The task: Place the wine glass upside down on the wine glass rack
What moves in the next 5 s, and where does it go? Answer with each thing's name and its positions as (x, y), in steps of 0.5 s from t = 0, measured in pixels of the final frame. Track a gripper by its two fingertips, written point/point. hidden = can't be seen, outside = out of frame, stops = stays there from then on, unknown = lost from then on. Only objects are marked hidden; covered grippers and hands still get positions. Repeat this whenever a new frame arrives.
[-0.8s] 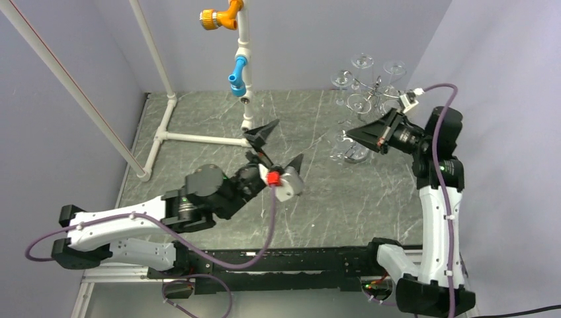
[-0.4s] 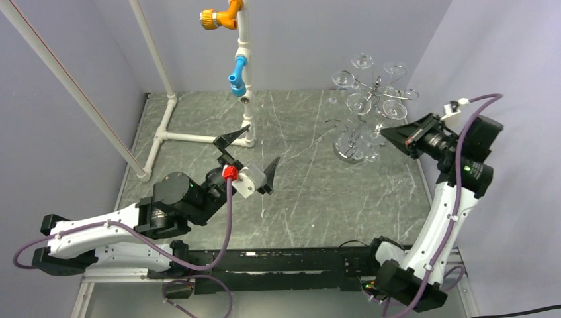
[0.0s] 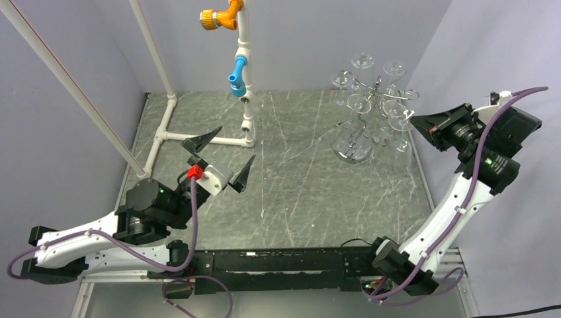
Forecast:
clear wine glass: (401, 137) (417, 120) (427, 111) (415, 103) (403, 101) (400, 107) (406, 111) (403, 111) (399, 112) stops
robot's right gripper: (413, 118)/(413, 118) (427, 95)/(427, 95) (433, 82)/(433, 82) (424, 73)/(424, 74) (412, 72)/(412, 73) (411, 80)/(411, 81) (422, 85)/(422, 86) (422, 84)/(422, 85) (416, 82)/(417, 85) (418, 74)/(422, 87) (418, 74)/(430, 93)

